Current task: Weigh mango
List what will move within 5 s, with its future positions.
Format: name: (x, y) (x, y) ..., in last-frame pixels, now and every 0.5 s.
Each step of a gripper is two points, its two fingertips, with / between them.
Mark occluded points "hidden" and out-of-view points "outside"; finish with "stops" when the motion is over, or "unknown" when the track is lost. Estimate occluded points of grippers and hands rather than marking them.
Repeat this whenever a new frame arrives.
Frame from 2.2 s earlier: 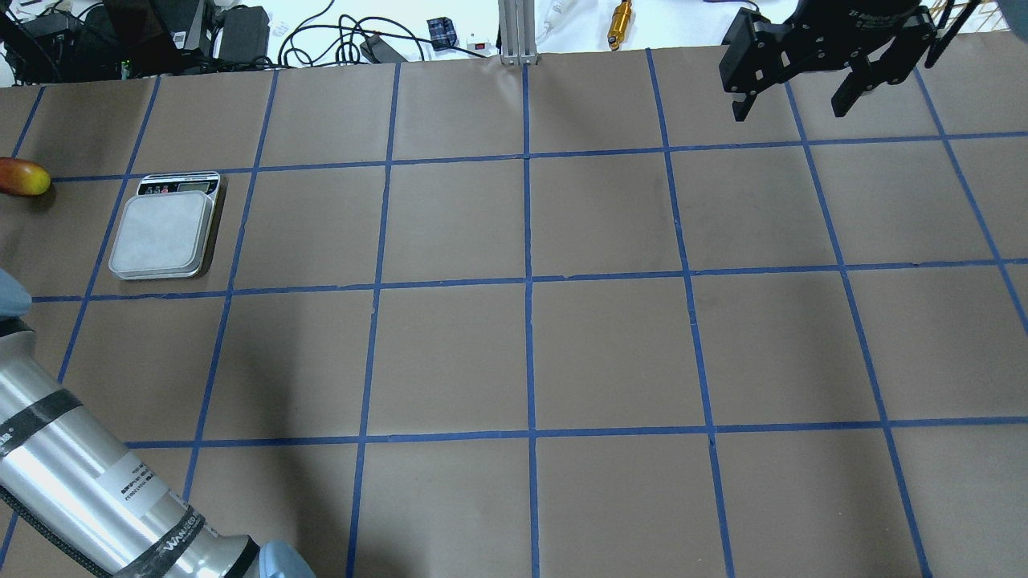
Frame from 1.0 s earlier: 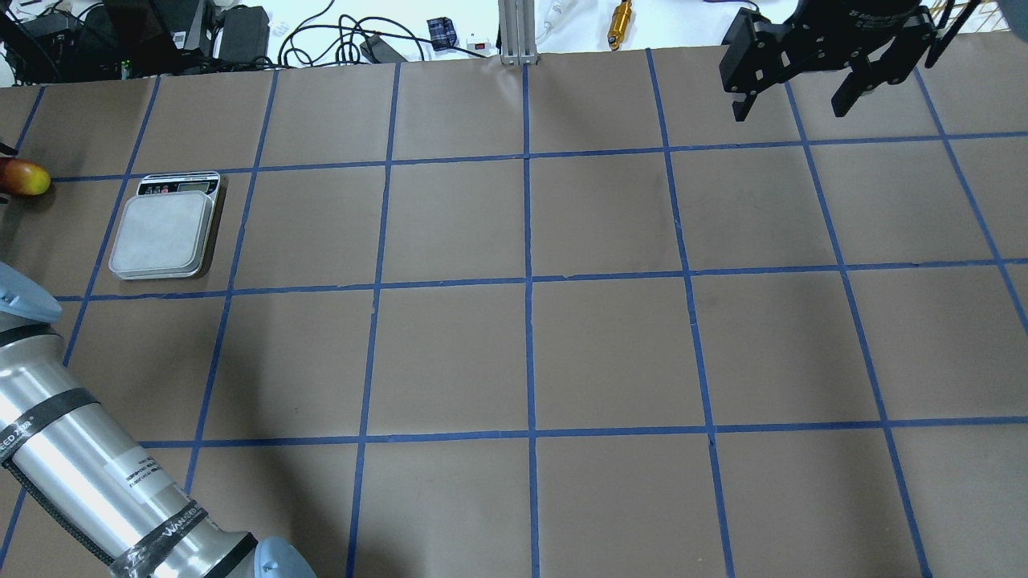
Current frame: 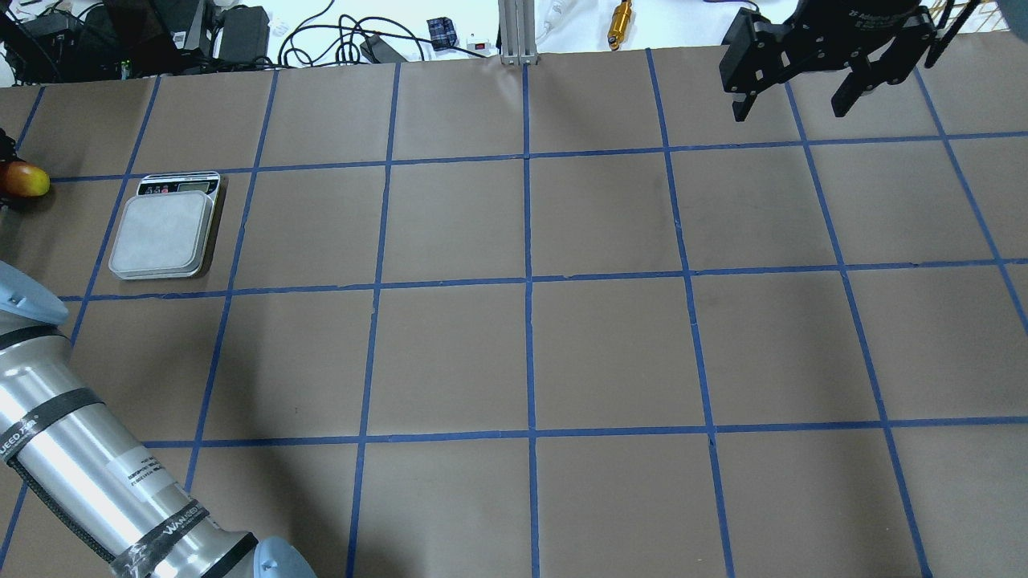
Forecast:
red-yellow mango: (18, 177) (14, 177) (10, 176) (25, 174) (76, 179) (134, 189) (152, 208) stops

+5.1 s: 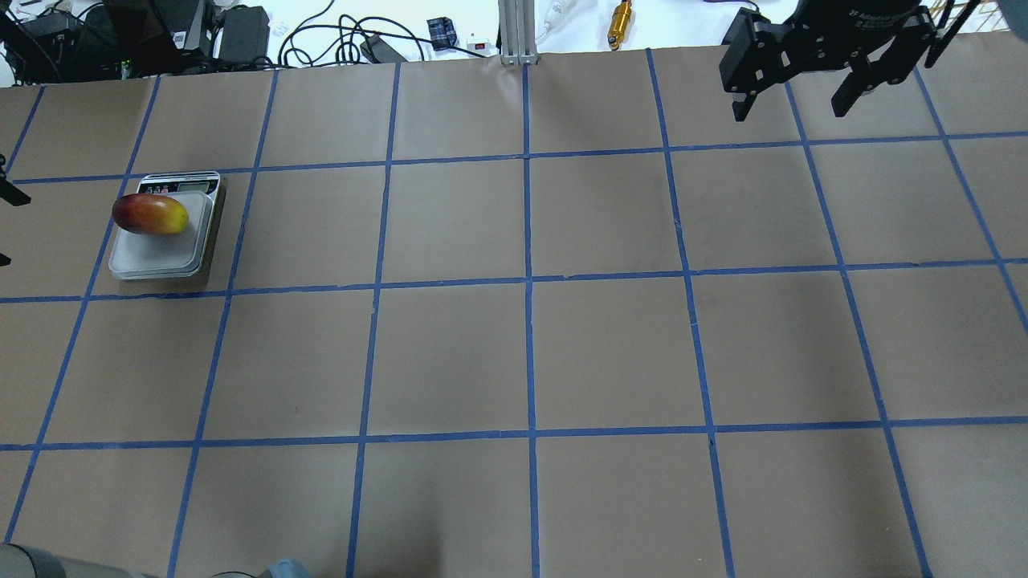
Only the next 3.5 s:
robot's left gripper: outside outside outside outside outside/(57, 69) (1, 19)/(122, 39) outside/(130, 9) outside/(127, 3)

